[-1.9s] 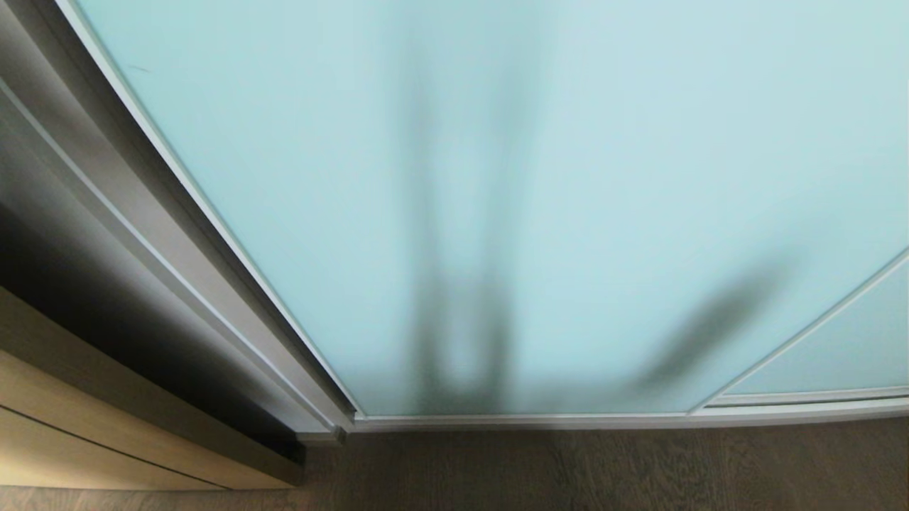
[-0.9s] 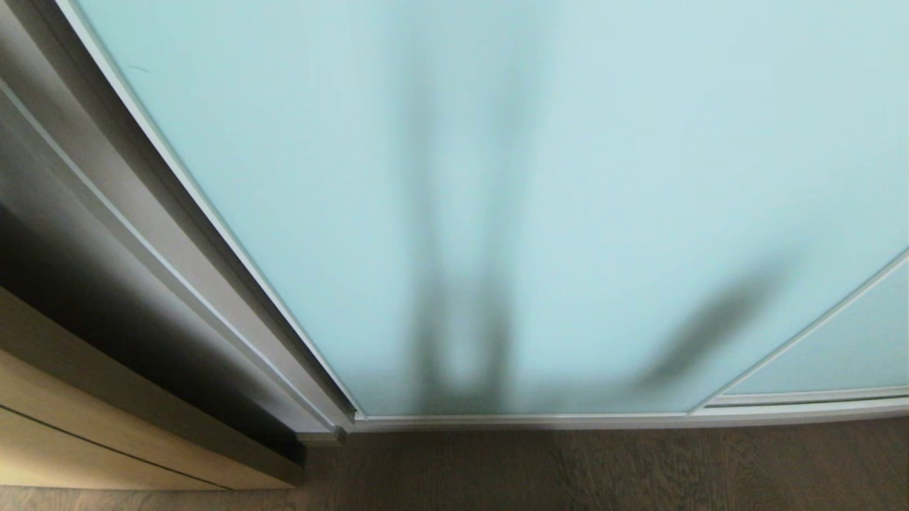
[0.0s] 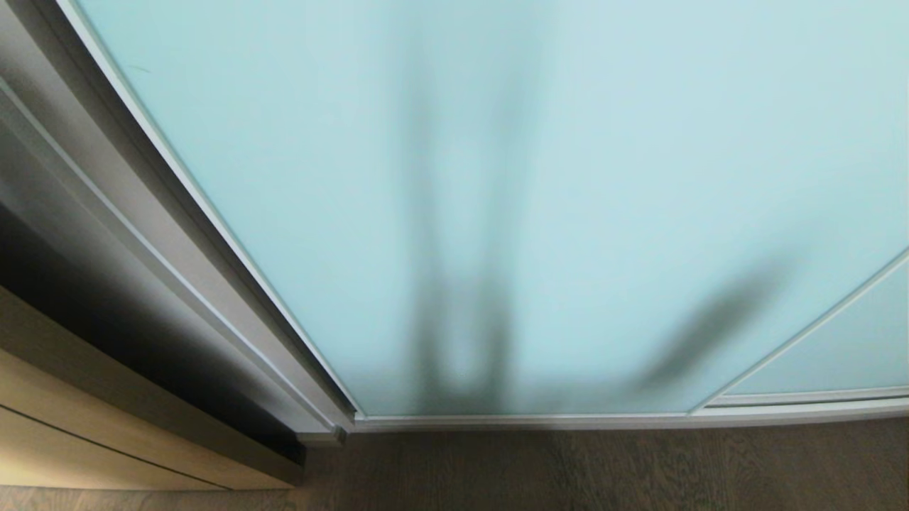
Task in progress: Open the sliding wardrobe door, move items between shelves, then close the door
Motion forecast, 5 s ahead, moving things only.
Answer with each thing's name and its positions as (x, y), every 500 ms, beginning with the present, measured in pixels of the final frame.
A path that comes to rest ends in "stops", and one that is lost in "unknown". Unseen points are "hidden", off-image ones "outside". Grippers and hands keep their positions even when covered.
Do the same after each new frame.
light blue sliding wardrobe door: (500, 187) (500, 187) (500, 187) (503, 187) (525, 188) (585, 192) (635, 198) (681, 203) (716, 210) (737, 218) (762, 230)
robot's left gripper: outside outside outside (43, 39) (102, 28) (194, 49) (259, 75) (357, 113) (455, 143) (524, 171) (584, 202)

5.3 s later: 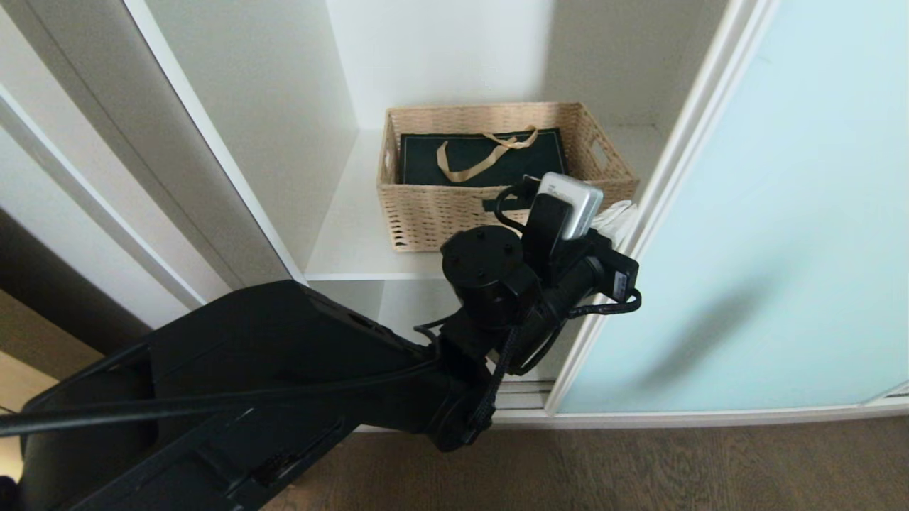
light blue sliding wardrobe door: (775, 237) (805, 269) (817, 304) (824, 322) (829, 336) (834, 349) (837, 358) stops
robot's left gripper: (607, 214) (548, 158) (453, 64) outside outside outside outside outside stops

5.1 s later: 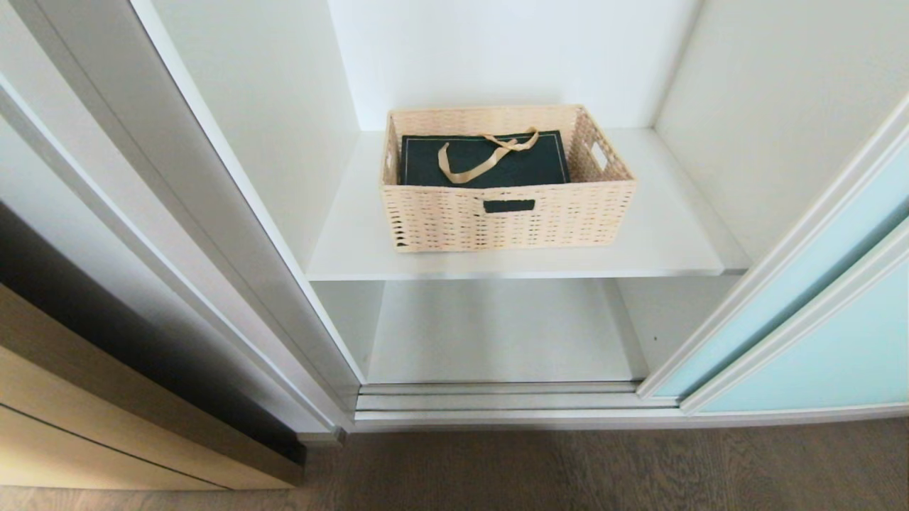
robot's left gripper: outside outside outside outside outside outside outside outside outside (23, 122) (235, 107)
robot's right gripper: outside outside outside outside outside outside outside outside outside outside (815, 125)

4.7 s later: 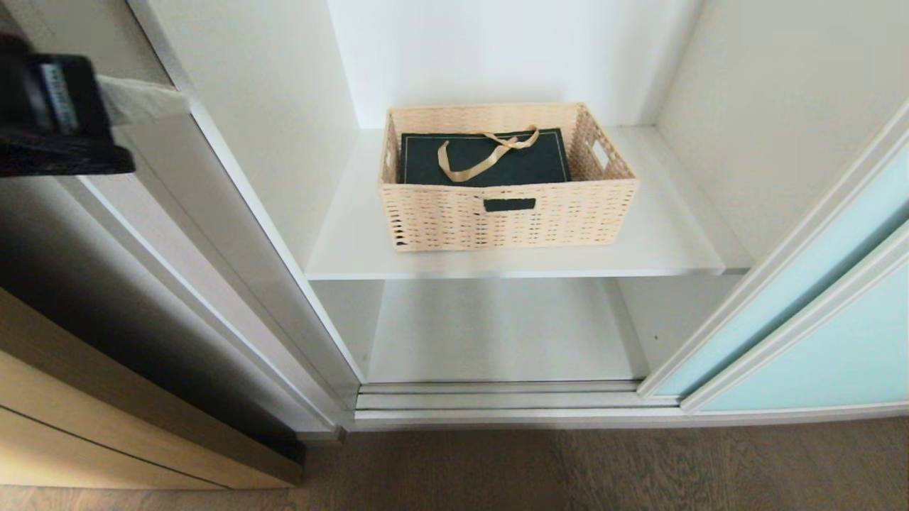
beige woven basket holding a green bag: (504, 177) (504, 177) (504, 177) (504, 178) (502, 178) (500, 179) (497, 181) (493, 186) stops
robot's left gripper: (150, 101) (287, 112) (350, 139) (389, 158) (404, 176) (399, 178) (382, 188) (355, 189) (366, 135) (353, 151) (360, 170)
robot's right gripper: outside (738, 141) (681, 157) (680, 175) (686, 185) (681, 195) (679, 199) (678, 206) (673, 217) (677, 239) (676, 245)

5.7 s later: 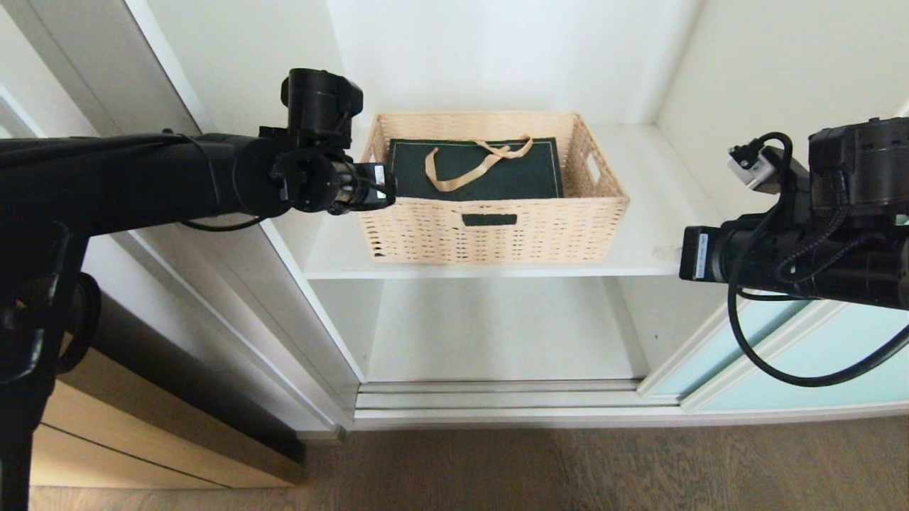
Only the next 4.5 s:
beige woven basket holding a green bag: (489, 190) (489, 190) (484, 193) (503, 208) (520, 224) (530, 234) (535, 234) (535, 232) (534, 227) (533, 220)
robot's left gripper: (350, 186) (355, 190) (357, 191) (369, 213) (375, 220) (377, 215) (380, 226) (383, 219) stops
robot's right gripper: (677, 253) (677, 254) (678, 250) (686, 243) (697, 232) (699, 230) (691, 213) (669, 219) (669, 231) (685, 238)

